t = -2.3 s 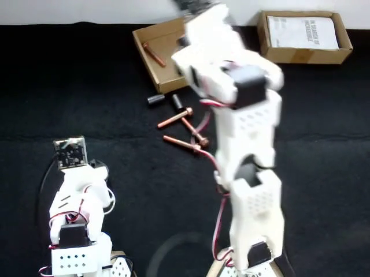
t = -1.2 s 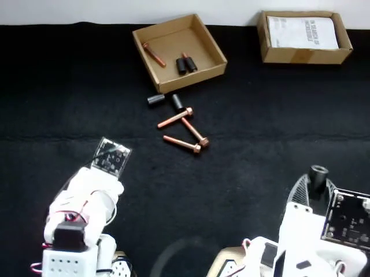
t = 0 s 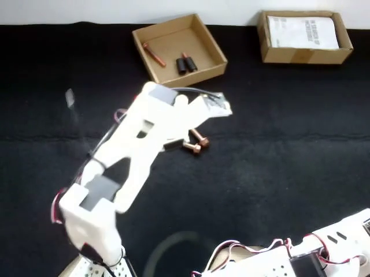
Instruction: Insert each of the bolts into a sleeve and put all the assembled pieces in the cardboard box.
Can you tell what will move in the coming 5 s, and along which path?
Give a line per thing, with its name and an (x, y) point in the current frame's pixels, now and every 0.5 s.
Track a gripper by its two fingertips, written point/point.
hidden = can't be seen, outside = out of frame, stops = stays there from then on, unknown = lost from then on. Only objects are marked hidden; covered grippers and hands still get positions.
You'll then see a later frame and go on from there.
black sleeve: hidden hidden hidden hidden (346, 170) (271, 159) (219, 147) (196, 138) stops
copper bolt: (182, 144) (182, 144) (183, 144) hidden hidden hidden hidden (160, 123) (173, 110) (183, 99) (185, 100)
left gripper: (162, 133)/(165, 149) (176, 129)/(174, 145) (179, 135)/(175, 150) (189, 144)/(187, 149) (199, 120)/(200, 125) (188, 90)/(192, 95) (172, 91)/(180, 96) (156, 113)/(168, 119) (167, 98)/(181, 104) (177, 86)/(191, 92) (180, 88)/(194, 94)
right gripper: outside outside (369, 185)/(369, 198) (369, 185)/(369, 198) (344, 168)/(356, 179) (263, 157)/(278, 158) (212, 148)/(226, 144) (188, 141)/(203, 134) (187, 141)/(202, 135) (186, 142)/(200, 135) (187, 141)/(199, 133)

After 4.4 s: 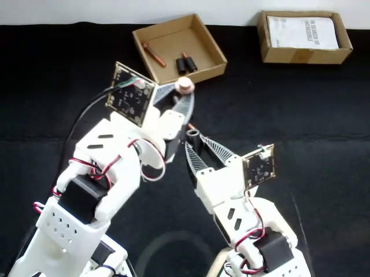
black sleeve: (194, 140) (194, 138) (195, 137) (195, 137) (198, 134) (201, 134) (208, 131) (223, 72) (216, 40) (202, 31) hidden
copper bolt: (183, 99) (185, 100) (187, 102) (192, 101) (196, 110) (201, 133) (208, 130) (223, 71) hidden hidden hidden
left gripper: (176, 85)/(191, 92) (179, 88)/(193, 93) (182, 90)/(195, 95) (189, 90)/(202, 95) (190, 98)/(203, 104) (192, 123)/(206, 132) (162, 148)/(198, 173) (112, 154)/(129, 161) (86, 153)/(94, 153) (80, 152)/(86, 152) (78, 157)/(84, 156)
right gripper: (186, 142)/(201, 136) (186, 141)/(199, 133) (187, 141)/(198, 131) (187, 141)/(199, 131) (192, 137)/(205, 129) (194, 137)/(206, 129) (199, 127)/(216, 124) (213, 68)/(231, 67) (207, 37)/(223, 36) (191, 38)/(203, 34) (179, 57)/(186, 52)

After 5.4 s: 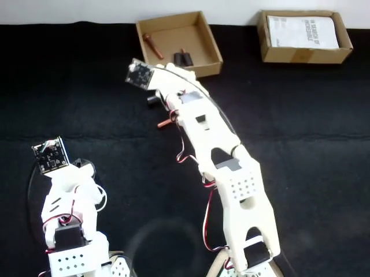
black sleeve: hidden (164, 54) (162, 46) hidden hidden hidden hidden hidden hidden hidden (164, 60)
copper bolt: hidden (166, 53) (166, 45) (168, 53) (170, 58) stops
right gripper: (169, 72)/(173, 67) (161, 59)/(164, 50) (162, 53)/(162, 43) (163, 62)/(158, 35) (164, 73)/(162, 42) (166, 89)/(178, 72) (167, 100)/(187, 92) (169, 104)/(187, 97) (171, 106)/(186, 100) (172, 104)/(183, 100) (174, 66)/(186, 62)

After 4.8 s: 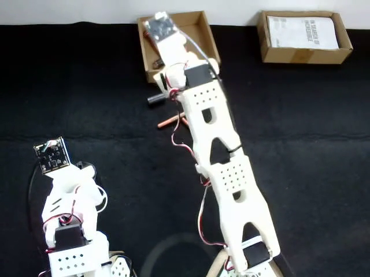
black sleeve: hidden (187, 42) (231, 75) (290, 156) (340, 179) hidden hidden hidden hidden hidden hidden
left gripper: (78, 162)/(84, 162) (79, 163)/(85, 162) (84, 165)/(91, 165) (102, 162)/(120, 161) (109, 149)/(127, 154) (151, 129)/(165, 147) (173, 126)/(177, 143) (194, 122)/(188, 140) (195, 126)/(188, 139) (196, 129)/(190, 137) (197, 126)/(193, 131)
right gripper: (170, 79)/(181, 76) (180, 46)/(194, 41) (216, 77)/(239, 70) (277, 151)/(301, 155) (331, 168)/(352, 181) (369, 174)/(369, 191) outside outside (369, 171)/(369, 186) (369, 171)/(369, 186) (369, 166)/(369, 180)

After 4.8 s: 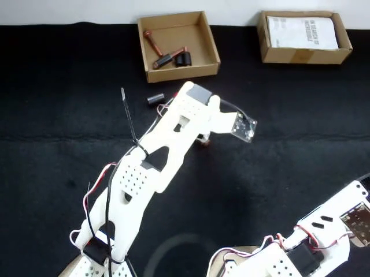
black sleeve: hidden hidden (345, 150) (267, 129) (245, 129) (240, 129) stops
copper bolt: (196, 132) hidden hidden hidden (170, 65) (180, 91) (228, 85) (246, 99) (242, 103) (237, 119) (238, 129)
left gripper: (197, 130)/(192, 136) (198, 119)/(195, 124) (204, 95)/(205, 101) (199, 59)/(207, 65) (167, 58)/(181, 65) (176, 82)/(189, 89) (226, 76)/(239, 82) (243, 89)/(254, 95) (239, 94)/(250, 100) (232, 111)/(244, 117) (212, 137)/(236, 170)
right gripper: (369, 170)/(369, 186) (367, 159)/(369, 172) (338, 140)/(352, 149) (259, 123)/(276, 125) (237, 123)/(252, 124) (231, 124)/(247, 124) (230, 124)/(247, 124) (231, 125)/(247, 125) (229, 126)/(245, 126) (227, 127)/(243, 127) (228, 126)/(246, 127)

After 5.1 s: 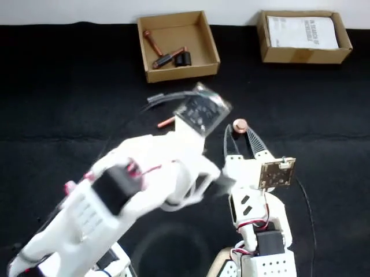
black sleeve: (239, 131) (245, 106) (236, 62) hidden hidden hidden hidden hidden hidden (198, 61) (198, 61)
copper bolt: (239, 130) (245, 104) (236, 62) (211, 36) hidden hidden hidden hidden (201, 61) stops
left gripper: (207, 142)/(234, 182) (138, 149)/(150, 162) (99, 145)/(106, 146) (91, 144)/(98, 143) (91, 147)/(97, 146) (91, 149)/(97, 148) (92, 151)/(97, 150) (92, 151)/(98, 151) (92, 152)/(98, 151) stops
right gripper: (228, 125)/(247, 127) (235, 98)/(254, 98) (225, 55)/(245, 53) (201, 33)/(218, 28) (190, 39)/(206, 34) (190, 49)/(206, 45) (181, 59)/(199, 58) (170, 77)/(190, 79) (157, 92)/(174, 100) (150, 94)/(164, 103) (150, 96)/(158, 106)

